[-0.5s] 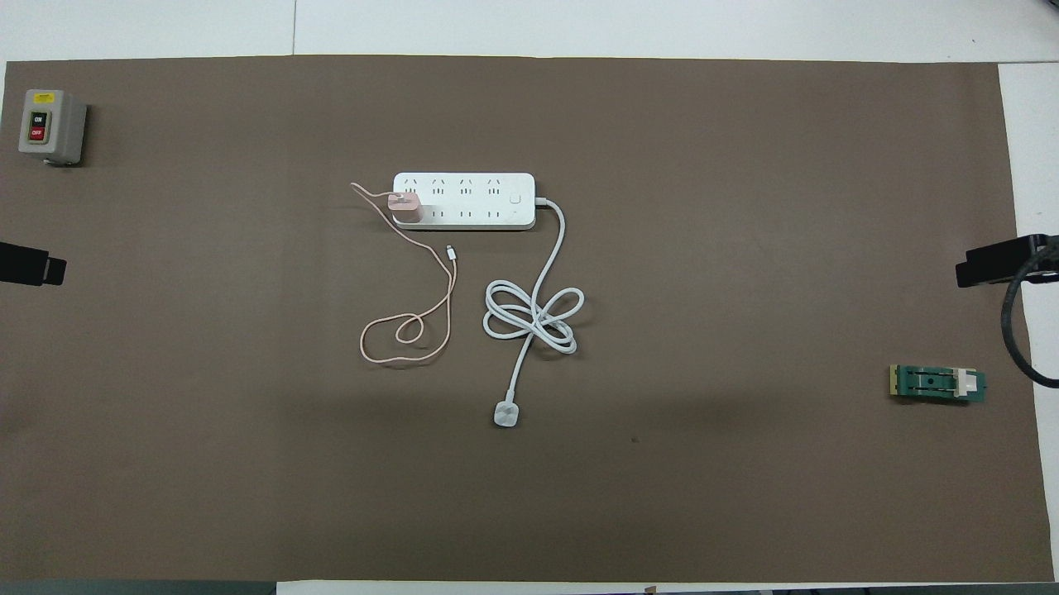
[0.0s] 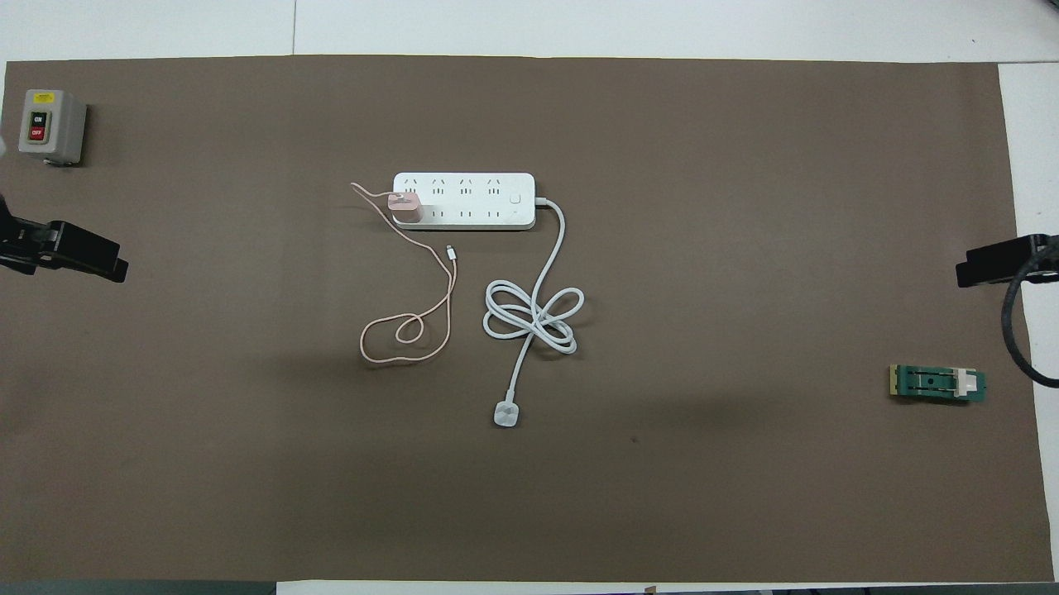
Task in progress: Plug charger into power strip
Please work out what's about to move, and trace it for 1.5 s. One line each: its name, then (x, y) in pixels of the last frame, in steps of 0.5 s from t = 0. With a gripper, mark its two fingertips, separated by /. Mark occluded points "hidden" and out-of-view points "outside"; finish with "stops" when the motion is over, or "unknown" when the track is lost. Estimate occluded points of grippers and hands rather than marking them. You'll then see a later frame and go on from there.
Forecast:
robot's left gripper: (134, 267)/(52, 261) (151, 267)/(68, 265) (167, 267)/(83, 263) (167, 257)/(83, 253)

